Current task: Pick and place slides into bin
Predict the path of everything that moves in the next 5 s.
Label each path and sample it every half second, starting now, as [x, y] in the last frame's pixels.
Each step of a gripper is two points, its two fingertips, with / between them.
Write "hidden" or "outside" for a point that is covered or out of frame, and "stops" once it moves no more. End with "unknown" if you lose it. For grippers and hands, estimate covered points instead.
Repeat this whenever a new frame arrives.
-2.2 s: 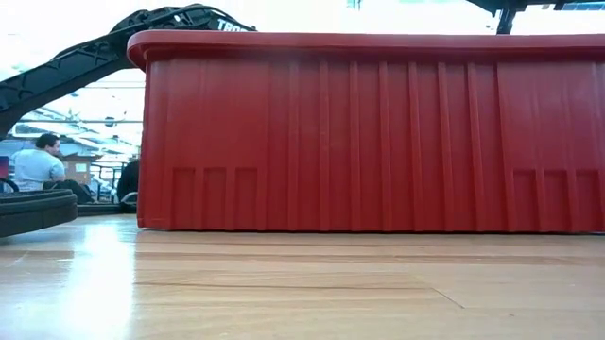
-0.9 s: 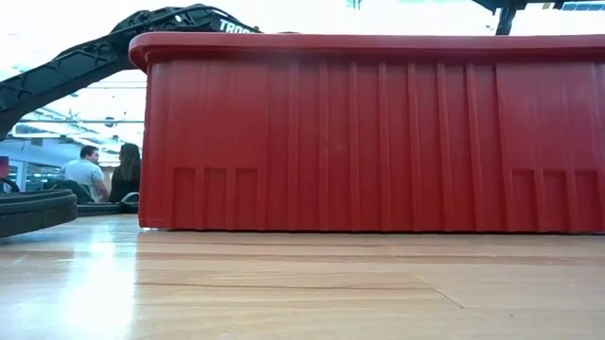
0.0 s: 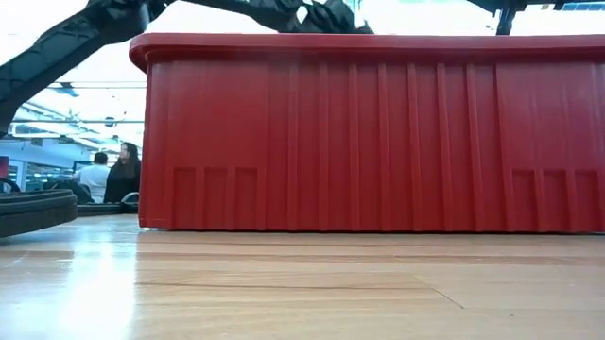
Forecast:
black slide sandal: [26, 213] [26, 213] [26, 213] [26, 213] [26, 213] [26, 213] [26, 213] [26, 213] [26, 213] [31, 178] [38, 130]
left gripper: [402, 118]/[383, 123] outside outside outside [148, 8]/[165, 0] [121, 28]/[130, 20] [77, 60]/[71, 54] [32, 92]/[12, 88] [8, 149]/[0, 148] [0, 148]/[0, 149] [0, 113]/[0, 115]
right gripper: [495, 42]/[502, 42] [493, 33]/[499, 33] outside [473, 12]/[480, 13] [486, 7]/[492, 8] [494, 3]/[500, 4] [495, 4]/[502, 5] stops

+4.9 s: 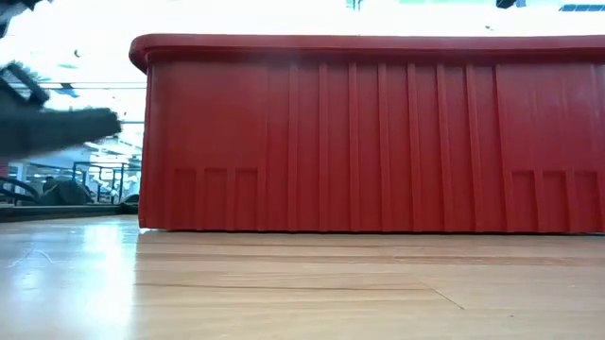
black slide sandal: [38, 130] hidden hidden hidden hidden hidden [240, 25] hidden hidden hidden hidden
left gripper: [0, 113]/[0, 115] outside outside outside outside outside [222, 59]/[216, 61] [252, 113]/[246, 115] [278, 156]/[271, 159] [286, 158]/[277, 162] [295, 161]/[284, 164]
right gripper: [497, 7]/[504, 8] [497, 8]/[504, 9] [497, 8]/[504, 10] [497, 8]/[504, 10] [498, 10]/[504, 12] [500, 14]/[506, 16] [502, 19]/[509, 20] stops

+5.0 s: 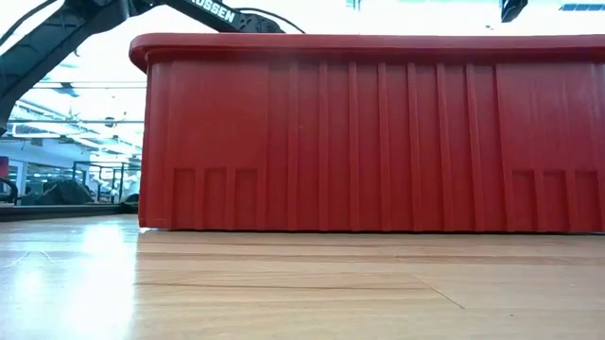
left gripper: [295, 161]/[284, 164] [301, 159]/[277, 165] [320, 132]/[288, 138] [296, 26]/[266, 26] [231, 9]/[199, 14] [156, 15]/[122, 27] [81, 21]/[44, 40] outside outside outside outside

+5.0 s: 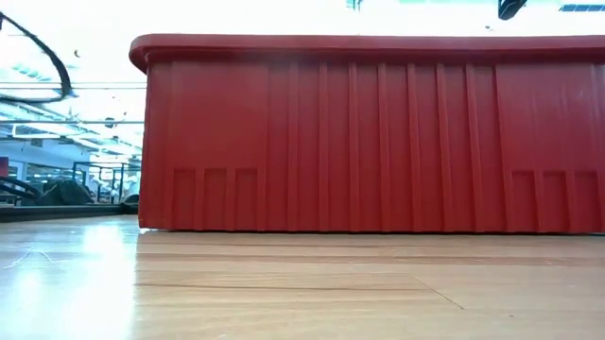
left gripper: outside outside outside outside outside outside outside [220, 45]/[212, 47] [231, 99]/[224, 102] [245, 142]/[238, 145] [260, 164]/[252, 167]

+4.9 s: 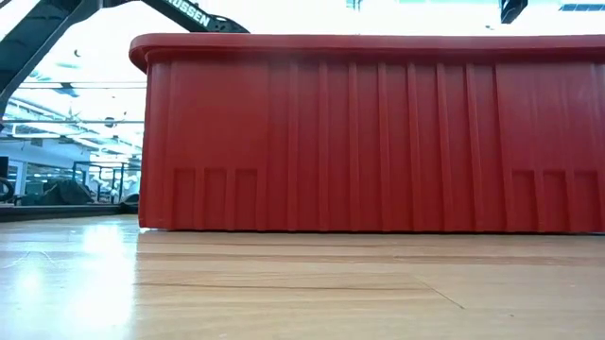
left gripper: [259, 162]/[251, 165] [263, 170]/[255, 173] [267, 170]/[253, 174] [282, 166]/[253, 172] [287, 157]/[257, 162] [289, 114]/[260, 117] [282, 55]/[262, 54] [225, 40]/[211, 38] [169, 24]/[160, 22] [124, 11]/[119, 9] outside
right gripper: [502, 23]/[509, 24] [502, 22]/[509, 23] [502, 22]/[509, 23] [502, 22]/[509, 23] [502, 22]/[509, 23] [504, 28]/[511, 29] [513, 52]/[520, 53] [514, 50]/[521, 51] [515, 48]/[523, 49] [517, 45]/[524, 46] [519, 40]/[526, 41]

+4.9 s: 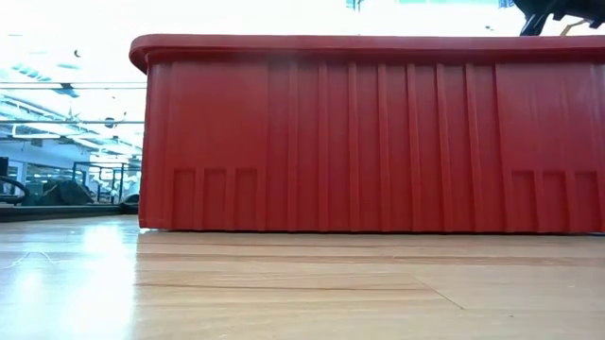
left gripper: outside [113, 13]/[107, 13] [111, 8]/[104, 8] [118, 23]/[111, 25] [124, 36]/[117, 39] stops

